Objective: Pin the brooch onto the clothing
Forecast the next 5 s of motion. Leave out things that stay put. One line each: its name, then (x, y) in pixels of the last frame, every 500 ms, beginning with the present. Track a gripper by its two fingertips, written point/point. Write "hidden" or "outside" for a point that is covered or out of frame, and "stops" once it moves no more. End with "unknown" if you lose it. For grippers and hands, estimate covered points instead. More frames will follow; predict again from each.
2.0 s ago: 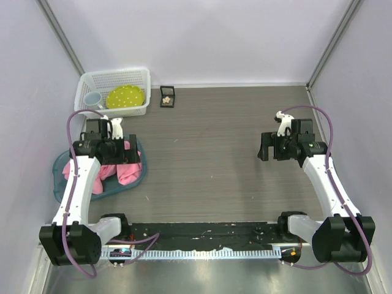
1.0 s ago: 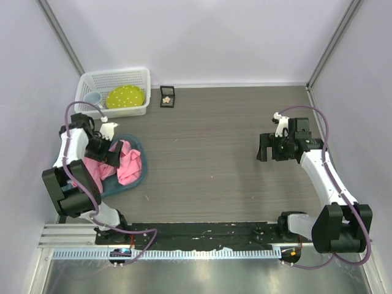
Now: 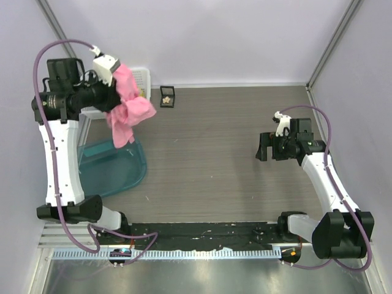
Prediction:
pink t-shirt: (128, 105) (211, 113) (213, 166) (213, 167) (213, 167) (207, 164) (188, 157) (195, 153) (213, 141) (225, 178) (225, 181)
robot's left gripper: (121, 99)/(122, 100) (201, 103)/(202, 103) (170, 132)/(178, 138) (205, 157)/(205, 178) (217, 167)/(216, 171) (178, 129)/(178, 129) (140, 127)/(140, 127) (142, 129)/(142, 129) (148, 130)/(148, 130) (150, 138)/(157, 141) (174, 135)/(182, 142)
robot's right gripper: (257, 156)/(276, 154) (260, 147)/(279, 146) (262, 147)/(280, 145) (257, 151)/(274, 151) (256, 152)/(272, 154) (253, 154)/(268, 155) (231, 156)/(244, 152) (208, 160)/(216, 156) (253, 138)/(253, 138) (267, 187)/(271, 178) (238, 157)/(246, 153)

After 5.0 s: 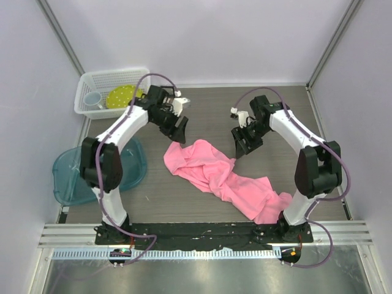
pink t-shirt: (225, 181) (225, 181) (226, 180) (229, 173) (235, 163) (219, 171) (217, 172) (217, 172) (224, 166) (231, 165) (233, 167)
robot's left gripper: (177, 135)/(185, 142) (189, 142)/(198, 147) (195, 144)/(195, 144) (192, 126)/(192, 126) (174, 136)/(174, 137) (165, 164)/(165, 164) (164, 162)/(164, 162) (165, 160)/(165, 160) (165, 148)/(165, 148) (186, 162)/(186, 168) (187, 173)/(187, 183)
robot's right gripper: (237, 157)/(245, 154) (231, 163)/(241, 164) (227, 166)/(236, 168) (230, 150)/(230, 150) (218, 173)/(223, 158) (227, 180)/(230, 160) (222, 193)/(218, 178) (220, 188)/(218, 179) (230, 156)/(230, 155) (264, 130)/(264, 130) (261, 134)/(261, 134)

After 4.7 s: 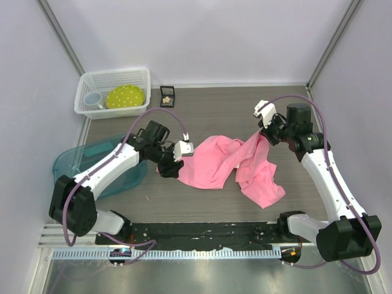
pink t-shirt: (233, 167) (233, 167) (233, 167) (233, 167) (230, 146) (227, 113) (226, 114) (224, 149) (223, 184) stops
robot's left gripper: (178, 167)/(179, 177) (195, 177)/(195, 186) (200, 181)/(199, 190) (199, 185)/(198, 188) (188, 149)/(188, 150) (162, 77)/(162, 77) (137, 78)/(138, 78) (142, 55)/(143, 55) (177, 101)/(188, 108) (161, 112)/(172, 118) (167, 131)/(176, 134)
robot's right gripper: (262, 132)/(262, 132) (261, 135)/(261, 134) (260, 137)/(260, 137) (260, 139)/(260, 139) (264, 122)/(264, 122) (291, 48)/(291, 48) (327, 51)/(328, 51) (344, 37)/(345, 37) (261, 101)/(279, 91) (281, 129)/(295, 124) (279, 144)/(289, 141)

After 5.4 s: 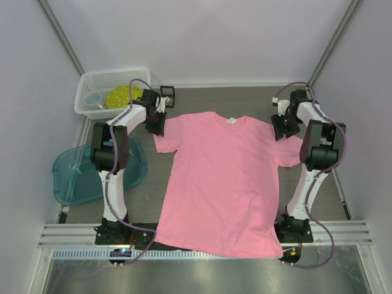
pink t-shirt: (223, 183) (223, 183) (223, 183) (221, 183) (218, 182) (216, 182) (212, 181) stops
robot's left gripper: (159, 134)/(163, 135) (152, 131)/(161, 133) (153, 119)/(162, 123) (157, 124)/(160, 126) (154, 127)/(155, 127) (144, 130)/(144, 130) (138, 127)/(138, 127) (138, 127)/(138, 127) (138, 126)/(138, 127) (136, 119)/(147, 122) (138, 76)/(158, 87)
robot's right gripper: (276, 140)/(285, 137) (269, 133)/(278, 129) (279, 134)/(288, 131) (279, 135)/(288, 132) (278, 135)/(287, 132) (274, 135)/(284, 132) (279, 131)/(288, 128) (281, 134)/(289, 132) (284, 135)/(286, 135) (278, 127)/(292, 123) (284, 77)/(308, 72)

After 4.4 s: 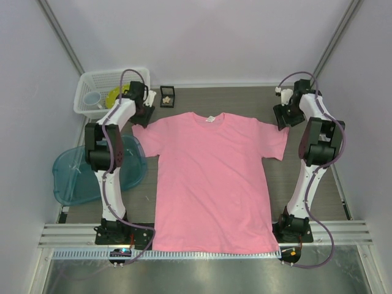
gold brooch: (167, 100) hidden hidden hidden hidden hidden hidden hidden hidden (179, 89) (189, 114)
robot's left gripper: (137, 124)/(145, 127) (132, 81)/(153, 90) (166, 80)/(177, 95) (167, 92)/(172, 100) (167, 96)/(171, 103) (167, 97)/(171, 103) (166, 98)/(169, 103) (168, 100)/(168, 100) (169, 98)/(169, 98) (175, 86)/(175, 86) (187, 118)/(187, 118)
robot's right gripper: (279, 130)/(291, 126) (284, 86)/(306, 81) (269, 94)/(287, 94) (262, 105)/(277, 110) (260, 106)/(275, 110) (258, 107)/(273, 110) (258, 107)/(273, 110) (258, 107)/(273, 110) (258, 106)/(274, 109) (255, 103)/(271, 100) (228, 129)/(236, 119)

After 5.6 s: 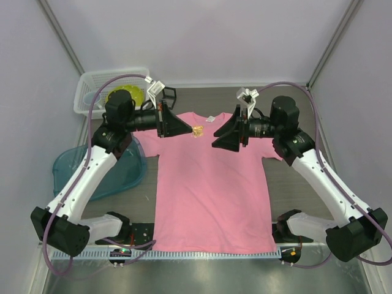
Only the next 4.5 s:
gold brooch: (197, 131) (197, 132) (197, 133) (198, 136) (199, 141) (199, 145) stops
robot's left gripper: (192, 128)/(192, 128) (192, 131)/(192, 131) (191, 131)/(191, 131) (192, 132)/(192, 132) (188, 129)/(189, 137) (191, 137)/(192, 153) (197, 141)/(199, 150) (198, 140)/(201, 147) (200, 141)/(201, 144) (200, 142)/(201, 144)
robot's right gripper: (213, 143)/(214, 134) (204, 143)/(204, 135) (202, 142)/(202, 135) (200, 138)/(200, 138) (202, 141)/(202, 141) (203, 148)/(203, 148) stops

